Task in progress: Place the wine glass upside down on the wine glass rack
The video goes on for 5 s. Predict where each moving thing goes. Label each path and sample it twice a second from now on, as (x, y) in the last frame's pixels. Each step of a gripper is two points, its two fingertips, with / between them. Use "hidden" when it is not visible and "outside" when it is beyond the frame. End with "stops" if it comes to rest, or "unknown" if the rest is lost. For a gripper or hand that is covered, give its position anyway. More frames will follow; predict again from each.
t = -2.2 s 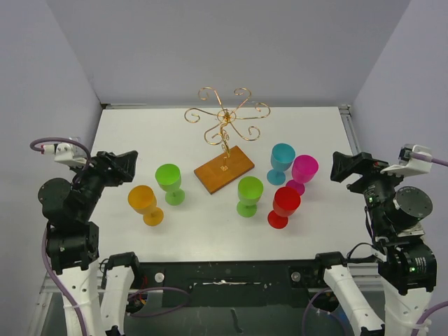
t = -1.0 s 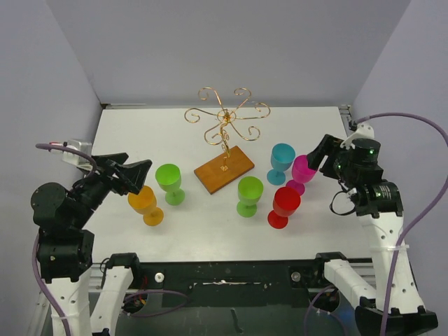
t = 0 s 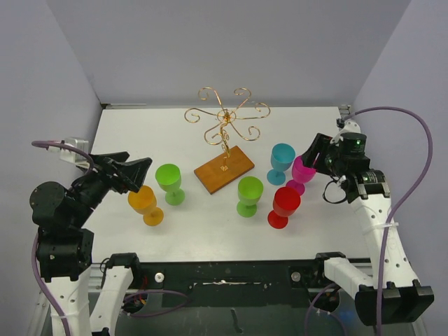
blue wine glass: (281, 162) (281, 162) (281, 158) (292, 136) (297, 102) (257, 95) (216, 87) (191, 96) (187, 101) (183, 104) (183, 106)
robot's left gripper: (130, 151)/(149, 155) (134, 148)/(153, 156) (140, 142)/(157, 149) (145, 136)/(162, 143) (149, 114)/(161, 124) (180, 98)/(181, 98) (186, 93)/(182, 85) (178, 92)/(175, 87) (174, 90)/(172, 88) (170, 89)/(169, 88) (169, 88)/(168, 87)
robot's right gripper: (304, 157)/(317, 161) (293, 147)/(302, 149) (292, 150)/(293, 150) (308, 128)/(308, 128) (322, 103)/(322, 103) (310, 86)/(310, 86) (245, 87)/(245, 87) (219, 94)/(219, 94) (214, 101)/(214, 101) (211, 103)/(211, 103) (210, 108)/(211, 108)

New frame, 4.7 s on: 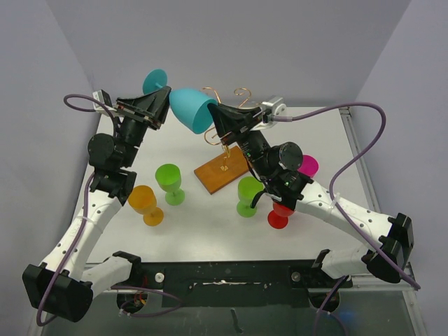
blue wine glass: (183, 104) (183, 106) (158, 97) (152, 97) (160, 104) (170, 111) (169, 113) (168, 114) stops
robot's left gripper: (169, 89)/(168, 87) (169, 88)/(168, 87) (147, 79)/(147, 79) (137, 74)/(138, 74) (155, 90)/(156, 90) (171, 98)/(171, 98) (170, 103)/(171, 104) (166, 103)/(167, 103) (166, 103)/(166, 104) (168, 105)/(168, 106) (168, 106)/(169, 107)
robot's right gripper: (211, 103)/(211, 103) (209, 111)/(215, 108) (230, 119)/(245, 112) (255, 124)/(272, 120) (267, 129)/(285, 127) (263, 134)/(281, 132) (210, 95)/(229, 94) (178, 100)/(189, 103) (177, 95)/(184, 99) (171, 91)/(177, 95) (172, 95)/(174, 97)

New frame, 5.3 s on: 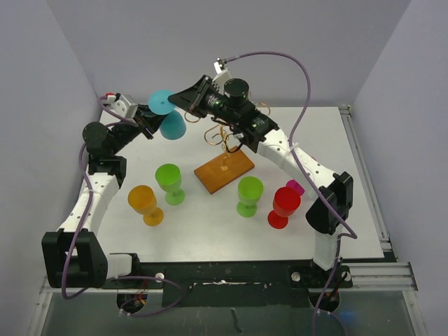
blue wine glass: (169, 117) (167, 105) (180, 106) (194, 107) (201, 110) (209, 108) (215, 102) (217, 97) (216, 95) (212, 99) (207, 109)
robot's left gripper: (168, 107)/(168, 108) (146, 110)/(160, 117) (141, 127)/(155, 131) stops
robot's right gripper: (171, 98)/(171, 98) (169, 89)/(169, 89) (180, 91)/(180, 91) (193, 91)/(193, 91) (199, 94)/(199, 94) (207, 92)/(207, 92) (218, 87)/(218, 87) (216, 82)/(216, 82) (209, 80)/(209, 80) (205, 83)/(205, 83) (203, 88)/(206, 89)

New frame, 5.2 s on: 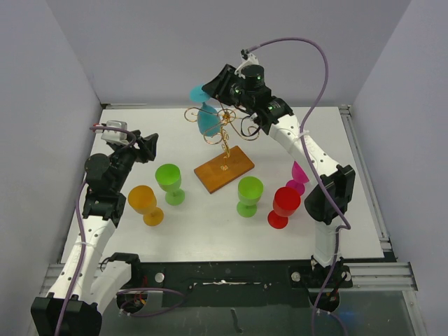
magenta wine glass: (302, 174) (302, 174) (302, 174) (302, 174) (302, 174) (300, 175) (308, 155) (313, 115) (274, 86) (207, 91) (182, 97)
robot's left gripper: (140, 131)/(155, 133) (140, 131)/(155, 133) (137, 126)/(154, 130) (153, 131)/(168, 140) (155, 135)/(170, 144) (154, 134)/(169, 142) (161, 132)/(174, 142) (155, 111)/(161, 118) (165, 101)/(166, 99) (168, 103)/(168, 99) (166, 105)/(165, 101)
robot's right gripper: (203, 88)/(208, 90) (203, 88)/(215, 93) (229, 83)/(245, 87) (293, 129)/(310, 134) (318, 163)/(327, 167) (315, 172)/(317, 173) (321, 164)/(321, 164) (342, 117)/(342, 117) (296, 86)/(296, 86) (232, 88)/(232, 88) (212, 92)/(212, 92)

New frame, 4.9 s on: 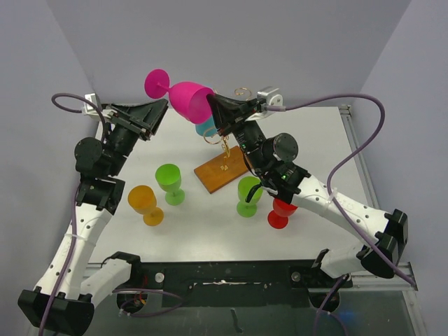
magenta wine glass: (182, 97) (181, 99) (180, 105) (178, 112) (175, 115) (174, 112) (173, 124) (170, 137) (168, 137) (166, 136) (166, 130)
robot's left gripper: (165, 104)/(165, 100) (165, 103)/(163, 98) (164, 102)/(163, 99) (165, 102)/(163, 99) (161, 98)/(161, 97) (162, 91)/(162, 91) (164, 104)/(165, 105) (173, 120)/(173, 121) (172, 124)/(173, 124) (169, 125)/(170, 125) (160, 120)/(169, 128)
robot's right gripper: (211, 94)/(211, 94) (209, 98)/(209, 98) (206, 105)/(206, 105) (205, 113)/(205, 113) (203, 118)/(203, 118) (211, 122)/(223, 117) (217, 110)/(232, 106) (176, 110)/(190, 107) (175, 118)/(181, 118) (173, 120)/(175, 121) (170, 119)/(170, 119)

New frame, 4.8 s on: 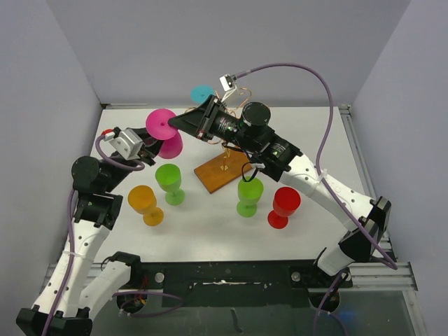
magenta wine glass: (165, 135) (167, 120) (216, 78) (255, 61) (243, 68) (231, 77) (226, 89) (229, 96) (232, 99) (240, 102) (246, 103)
robot's left gripper: (169, 125)/(169, 126) (146, 117)/(163, 130) (130, 114)/(150, 123) (139, 121)/(158, 126) (141, 133)/(162, 136) stops
robot's right gripper: (170, 121)/(170, 121) (174, 113)/(174, 113) (223, 76)/(223, 76) (257, 55)/(257, 55) (242, 60)/(242, 60) (230, 69)/(230, 69) (226, 79)/(226, 79) (227, 85)/(227, 85) (230, 86)/(230, 86) (235, 90)/(235, 90) (241, 89)/(241, 89)

